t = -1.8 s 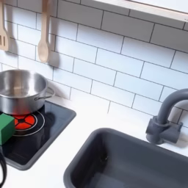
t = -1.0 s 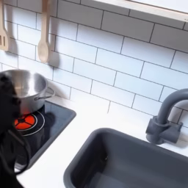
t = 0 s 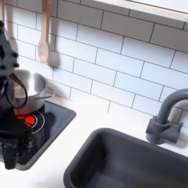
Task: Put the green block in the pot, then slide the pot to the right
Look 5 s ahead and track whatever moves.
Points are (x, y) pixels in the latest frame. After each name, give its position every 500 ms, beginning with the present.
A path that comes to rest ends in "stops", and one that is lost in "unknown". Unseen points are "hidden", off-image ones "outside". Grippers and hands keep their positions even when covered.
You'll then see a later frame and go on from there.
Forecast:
gripper: outside outside outside outside outside (4, 120) (1, 118) outside outside (3, 129) (4, 133)

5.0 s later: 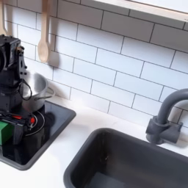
green block: (4, 129) (3, 131) (2, 129) (3, 114) (5, 90) (6, 77) (6, 73) (10, 75) (15, 85) (26, 93) (28, 95)
gripper: (4, 133) (4, 133) (4, 133) (5, 114) (11, 88) (9, 72) (11, 71) (15, 72) (19, 74) (21, 78) (22, 87)

